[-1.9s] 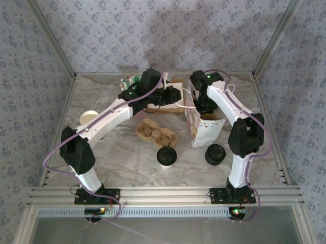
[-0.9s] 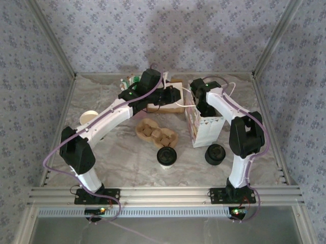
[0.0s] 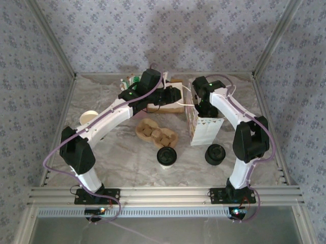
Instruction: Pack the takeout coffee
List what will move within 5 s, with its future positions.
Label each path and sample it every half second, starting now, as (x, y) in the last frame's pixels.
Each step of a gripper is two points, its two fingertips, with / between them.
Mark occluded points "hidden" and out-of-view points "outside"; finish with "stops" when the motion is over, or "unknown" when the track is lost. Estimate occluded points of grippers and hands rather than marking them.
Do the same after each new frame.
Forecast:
robot's left gripper: (178, 97)/(181, 96) (179, 93)/(183, 91) (176, 94)/(185, 91) (171, 92)/(185, 88) (161, 89)/(176, 87) (138, 109)/(154, 106) (113, 119)/(128, 113) (103, 119)/(119, 113) stops
robot's right gripper: (197, 119)/(209, 118) (196, 111)/(209, 109) (197, 102)/(212, 101) (201, 91)/(218, 90) (204, 91)/(222, 90) (180, 114)/(196, 105) (154, 131)/(170, 119) (149, 136)/(164, 123) (146, 134)/(160, 122) (147, 138)/(161, 127) (141, 139)/(154, 129)

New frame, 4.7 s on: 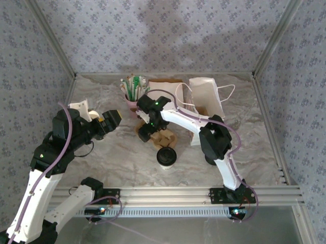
brown pulp cup carrier: (156, 136) (152, 138) (148, 140) (147, 141) (146, 141) (139, 145) (137, 146) (127, 149) (115, 153) stops
robot's left gripper: (104, 119)/(119, 113) (104, 119)/(119, 113) (104, 119)/(119, 113) (105, 119)/(121, 113) (106, 119)/(122, 113) (106, 119)/(122, 113) (106, 119)/(122, 113) (106, 119)/(122, 113) (107, 119)/(122, 113) (117, 115)/(133, 111) (132, 124)/(148, 122)
robot's right gripper: (146, 138)/(159, 128) (138, 140)/(152, 131) (133, 138)/(147, 129) (154, 133)/(171, 127) (149, 136)/(166, 132) (140, 137)/(157, 133) (146, 136)/(163, 132) (132, 145)/(148, 141) (122, 144)/(139, 140) (139, 125)/(157, 118) (166, 139)/(184, 130)

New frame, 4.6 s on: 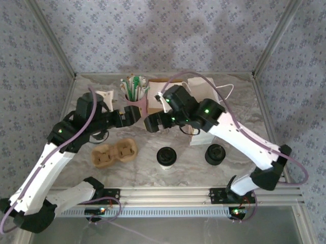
white coffee cup with black lid: (167, 158) (167, 158) (167, 158) (167, 158) (167, 158) (167, 158) (166, 158) (166, 158) (169, 157) (175, 154) (183, 148)
robot's left gripper: (123, 115)/(139, 111) (132, 130)/(149, 128) (130, 136)/(146, 134) (129, 136)/(145, 135) (126, 135)/(141, 134) (125, 135)/(141, 133) (124, 136)/(140, 134) (124, 136)/(140, 134) (124, 136)/(140, 133) (132, 119)/(148, 116) (143, 102)/(159, 99)
robot's right gripper: (148, 124)/(166, 117) (168, 140)/(186, 132) (168, 145)/(185, 139) (162, 155)/(177, 145) (158, 160)/(173, 147) (160, 160)/(173, 148) (160, 161)/(172, 149) (160, 160)/(171, 150) (161, 160)/(171, 151) (166, 157)/(178, 148) (181, 151)/(193, 143)

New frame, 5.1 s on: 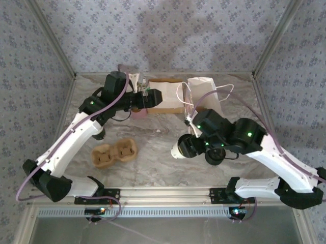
white coffee cup with black lid: (185, 146) (194, 127) (210, 110) (211, 103) (211, 102) (207, 105) (207, 109) (208, 113) stops
robot's left gripper: (145, 99)/(161, 97) (149, 86)/(165, 83) (158, 54)/(173, 51) (172, 56)/(185, 52) (182, 63)/(192, 59) (187, 65)/(196, 62) (194, 71)/(202, 68) (192, 78)/(202, 75) (185, 83)/(196, 81) (187, 79)/(196, 79) (187, 83)/(195, 84)
robot's right gripper: (183, 147)/(196, 140) (196, 127)/(210, 121) (211, 110)/(227, 106) (211, 97)/(227, 96) (207, 98)/(222, 97) (201, 103)/(215, 100) (201, 111)/(215, 108) (204, 114)/(218, 112) stops

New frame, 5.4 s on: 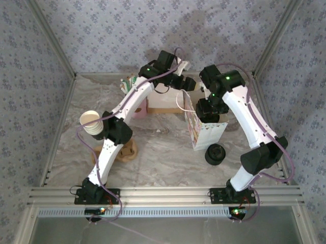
robot's right gripper: (202, 115)/(216, 113) (202, 116)/(216, 114) (202, 119)/(215, 117) (201, 120)/(214, 119) (200, 121)/(213, 119) (200, 121)/(213, 119) (199, 121)/(211, 119) (198, 121)/(211, 120) (199, 122)/(211, 121) stops

